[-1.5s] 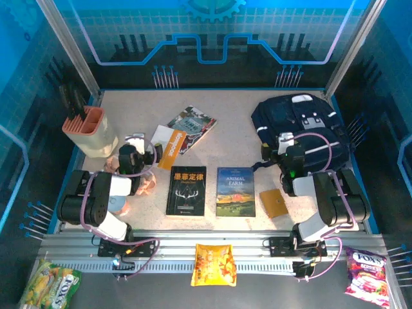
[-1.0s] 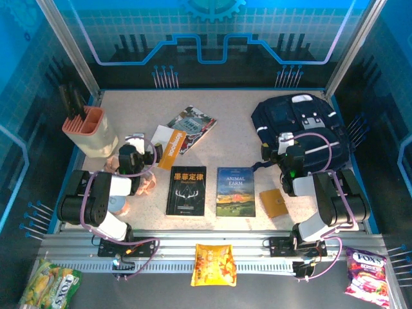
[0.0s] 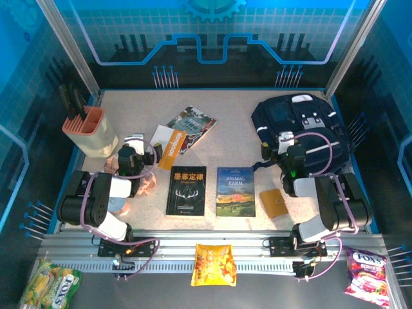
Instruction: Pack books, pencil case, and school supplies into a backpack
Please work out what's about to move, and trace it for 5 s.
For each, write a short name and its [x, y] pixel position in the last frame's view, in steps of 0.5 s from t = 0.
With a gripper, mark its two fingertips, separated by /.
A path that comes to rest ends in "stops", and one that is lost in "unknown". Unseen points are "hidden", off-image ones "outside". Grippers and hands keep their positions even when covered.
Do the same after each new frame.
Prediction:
navy blue backpack: [301, 138] [301, 138] [301, 138] [301, 137] [301, 137] [287, 134] [272, 132] [267, 131] [267, 131] [263, 127] [256, 124]
left gripper: [160, 148]/[160, 153] [161, 139]/[162, 144] [161, 129]/[164, 136] [163, 128]/[166, 134] [165, 127]/[167, 133] [185, 131]/[187, 137] [205, 135]/[207, 141] [223, 141]/[224, 146] [240, 146]/[239, 152] [235, 137]/[235, 143] [231, 133]/[230, 137]
right gripper: [263, 147]/[263, 153] [268, 151]/[270, 156] [272, 156]/[277, 160] [276, 156]/[281, 159] [280, 156]/[285, 158] [263, 141]/[267, 145] [246, 126]/[248, 131] [252, 128]/[254, 134] [274, 143]/[276, 148] [283, 144]/[284, 149] [285, 143]/[286, 148]

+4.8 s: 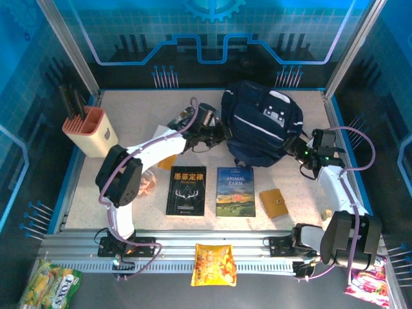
navy blue backpack: [261, 124] [250, 124] [240, 124] [231, 124] [231, 123] [230, 122] [229, 124] [227, 126] [225, 126] stops
left gripper: [229, 130]/[229, 135] [234, 137]/[232, 141] [239, 144]/[235, 146] [245, 151]/[238, 152] [248, 153]/[242, 155] [248, 151]/[244, 154] [241, 142]/[238, 145] [233, 133]/[229, 136] [228, 127]/[225, 131] [225, 124]/[222, 127] [224, 122]/[221, 126]
right gripper: [286, 143]/[287, 148] [283, 143]/[284, 148] [279, 142]/[280, 148] [277, 142]/[277, 148] [277, 142]/[277, 148] [276, 141]/[276, 147] [268, 138]/[268, 144] [261, 136]/[260, 141] [258, 138]/[258, 144] [255, 135]/[253, 141] [254, 132]/[251, 137]

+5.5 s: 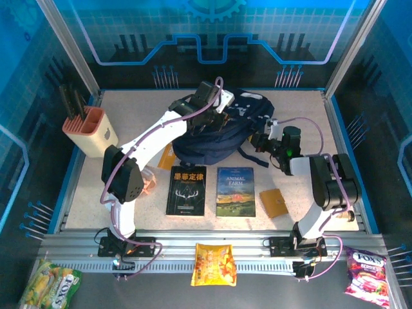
navy blue backpack: [223, 125] [227, 123] [228, 129] [229, 132] [229, 132] [228, 130] [228, 124] stops
left gripper: [224, 121]/[221, 124] [230, 117]/[228, 120] [232, 121]/[229, 125] [235, 137]/[229, 140] [237, 152]/[229, 154] [236, 150]/[231, 153] [233, 133]/[229, 136] [230, 121]/[226, 124] [230, 119]/[227, 123] [231, 117]/[228, 121] [237, 116]/[234, 120]
right gripper: [253, 135]/[251, 139] [249, 149]/[248, 154] [247, 157]/[247, 162] [246, 159]/[246, 164] [245, 159]/[245, 164] [246, 158]/[246, 164] [248, 155]/[248, 162] [249, 148]/[247, 155] [248, 142]/[245, 148] [243, 144]/[240, 149] [224, 154]/[223, 159]

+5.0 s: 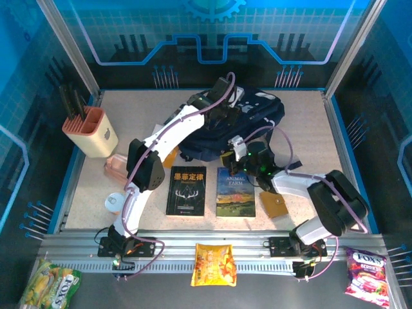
navy blue backpack: [230, 124] [230, 122] [230, 122] [230, 122] [230, 123] [230, 123] [230, 124] [230, 124] [236, 123] [243, 123] [248, 123]
left gripper: [237, 116]/[234, 120] [238, 113]/[236, 117] [238, 111]/[237, 116] [239, 113]/[237, 118] [234, 127]/[231, 133] [225, 153]/[222, 160] [228, 155]/[225, 161] [227, 156]/[226, 160] [227, 152]/[226, 156] [226, 147]/[225, 151] [229, 146]/[227, 150]
right gripper: [224, 154]/[223, 159] [236, 146]/[234, 151] [240, 138]/[241, 147] [236, 134]/[240, 146] [236, 137]/[239, 145] [234, 137]/[238, 144] [233, 137]/[236, 144] [233, 136]/[236, 144] [244, 133]/[247, 139] [258, 128]/[261, 134] [268, 128]/[272, 136]

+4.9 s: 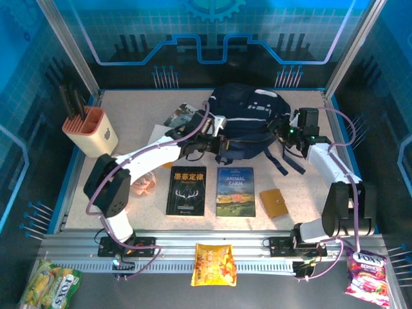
navy blue backpack: [248, 122] [248, 126] [248, 127] [250, 127] [253, 129] stops
left gripper: [226, 144]/[225, 147] [239, 156]/[237, 160] [241, 159]/[239, 163] [232, 155]/[230, 158] [223, 149]/[221, 152] [219, 139]/[217, 143] [211, 135]/[210, 140] [201, 137]/[200, 143] [191, 143]/[190, 150] [183, 166]/[181, 173] [180, 171]/[173, 182]
right gripper: [270, 124]/[272, 129] [263, 147]/[272, 165] [254, 151]/[264, 171] [259, 150]/[265, 161] [269, 148]/[272, 155] [277, 148]/[279, 154] [277, 147]/[280, 153] [274, 144]/[277, 150] [263, 145]/[265, 151] [219, 159]/[220, 166] [204, 166]/[204, 173]

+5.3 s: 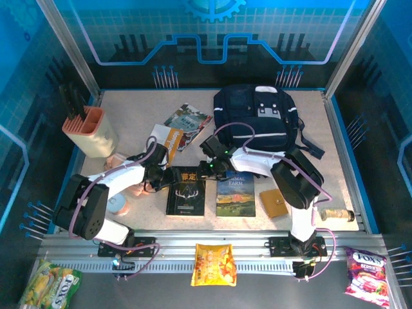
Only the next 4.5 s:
black book with antler design: [187, 191] [190, 190] [193, 188] [194, 186] [190, 164] [191, 123] [197, 118] [198, 116] [228, 118] [258, 120]
left gripper: [180, 173]/[169, 186] [182, 174]/[171, 186] [183, 175]/[174, 187] [182, 176]/[176, 184] [178, 156]/[174, 163] [178, 121]/[175, 128] [185, 118]/[182, 125] [185, 117]/[183, 127] [201, 118]/[199, 127] [216, 120]/[215, 128]
right gripper: [198, 169]/[200, 176] [201, 167]/[202, 173] [203, 164]/[205, 171] [204, 164]/[205, 170] [213, 144]/[214, 152] [220, 133]/[231, 150] [210, 126]/[217, 146] [210, 120]/[216, 136] [237, 125]/[241, 137] [263, 130]/[267, 138]

